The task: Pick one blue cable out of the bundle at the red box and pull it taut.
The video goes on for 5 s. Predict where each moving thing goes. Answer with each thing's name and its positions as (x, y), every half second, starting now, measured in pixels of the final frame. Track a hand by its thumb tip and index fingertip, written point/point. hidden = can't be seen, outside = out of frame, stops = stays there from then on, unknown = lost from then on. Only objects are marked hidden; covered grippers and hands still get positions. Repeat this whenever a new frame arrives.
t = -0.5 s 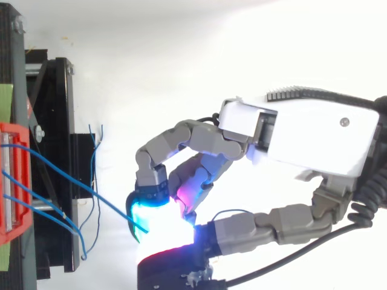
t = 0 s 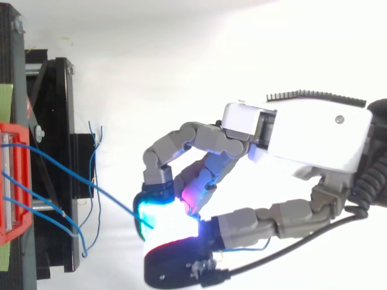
blue cable: (119, 204) (119, 196) (119, 189) (119, 184) stops
robot hand: (151, 245)/(150, 233) (156, 240)/(153, 230) (161, 235)/(156, 226) (164, 231)/(158, 224) stops

